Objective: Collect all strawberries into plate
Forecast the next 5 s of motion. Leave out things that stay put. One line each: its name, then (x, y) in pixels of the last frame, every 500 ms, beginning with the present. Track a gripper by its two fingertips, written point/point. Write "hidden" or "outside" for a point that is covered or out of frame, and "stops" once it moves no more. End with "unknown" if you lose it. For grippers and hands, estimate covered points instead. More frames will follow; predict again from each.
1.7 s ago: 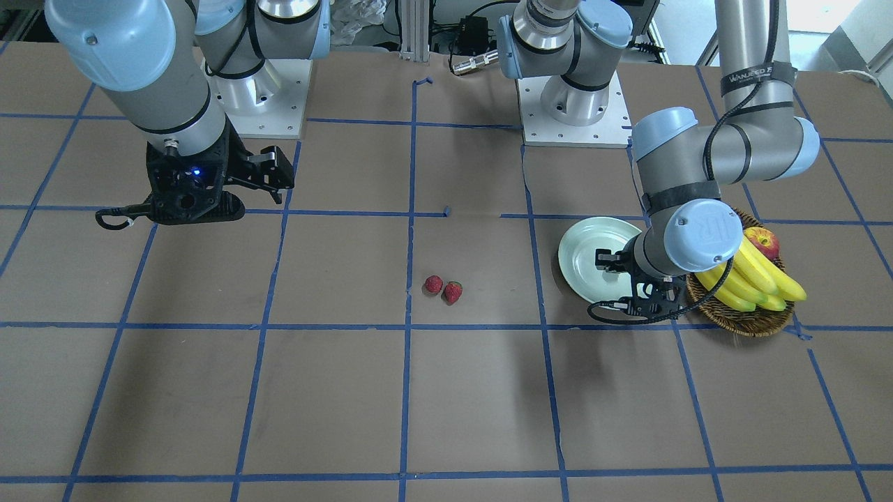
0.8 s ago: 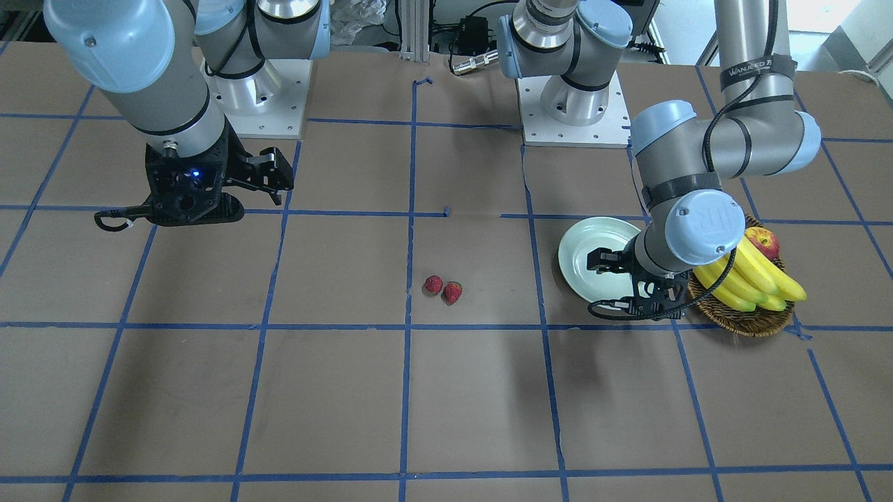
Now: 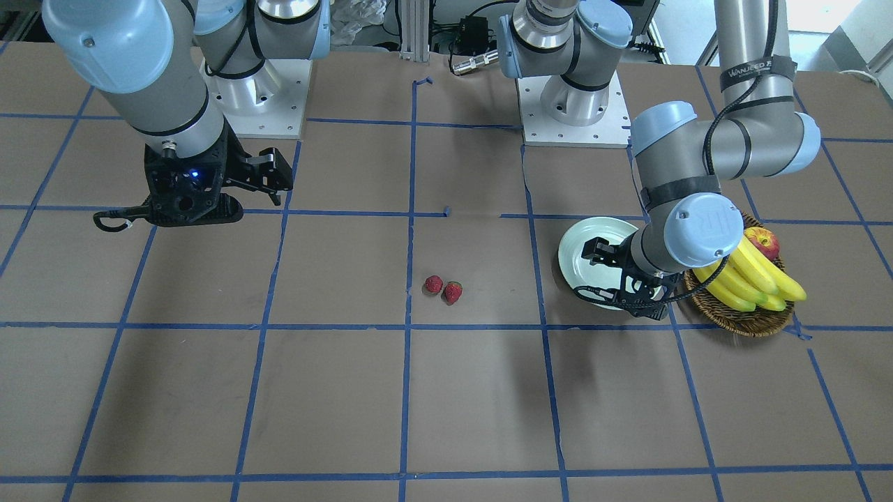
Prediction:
robot's left gripper: (643, 274)/(595, 260) (647, 284)/(598, 266) (654, 288)/(601, 284) (611, 290)/(557, 291) (553, 288)/(502, 287) (523, 293)/(475, 289) (497, 299)/(453, 295) (484, 295)/(443, 290) (479, 293)/(441, 288) stops

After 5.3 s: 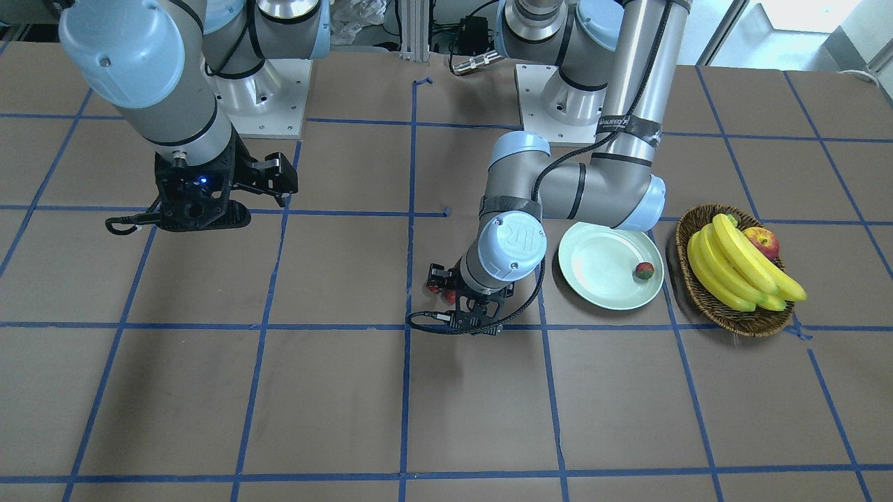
red strawberry: (452, 291) (455, 293) (458, 294) hidden hidden hidden hidden hidden hidden hidden (636, 250)
robot's left gripper: (477, 293)/(442, 287) (481, 295)/(447, 287) (478, 291)/(450, 285) (474, 292)/(457, 288) (526, 282)/(509, 279) (622, 261)/(604, 257) (641, 258)/(622, 253) (636, 268)/(589, 256) (553, 276)/(504, 267) (497, 276)/(449, 269) (470, 282)/(426, 275)

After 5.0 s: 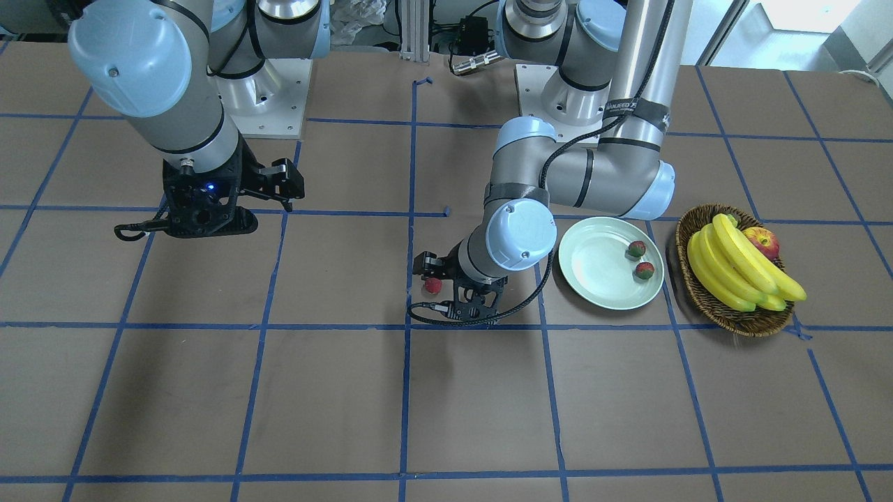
red strawberry: (433, 286) (433, 286) (433, 286) (433, 286) (466, 285) (515, 284) (564, 282) (584, 282) stops
robot's left gripper: (470, 282)/(426, 275) (459, 286)/(420, 280) (451, 283)/(419, 279) (444, 283)/(424, 280) (442, 283)/(427, 280) (472, 289)/(456, 286) (562, 281)/(546, 277) (608, 271)/(593, 266) (610, 263)/(582, 254) (637, 268)/(587, 254) (665, 226)/(606, 214)

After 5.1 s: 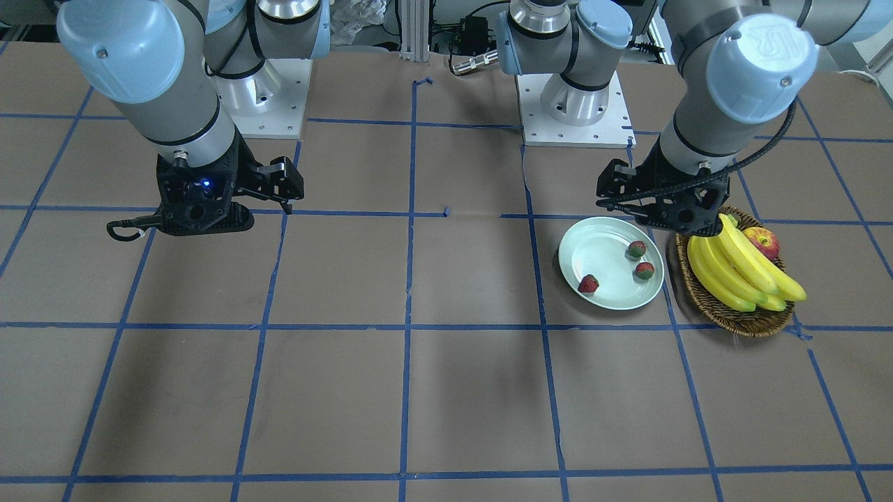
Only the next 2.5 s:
robot's left gripper: (673, 216)/(612, 207) (664, 212)/(602, 214) (626, 212)/(564, 211) (629, 193)/(566, 191) (631, 189)/(566, 187) (636, 185)/(571, 184)
robot's right gripper: (285, 208)/(219, 214) (274, 193)/(200, 200) (282, 185)/(209, 193) (284, 193)/(212, 200) stops

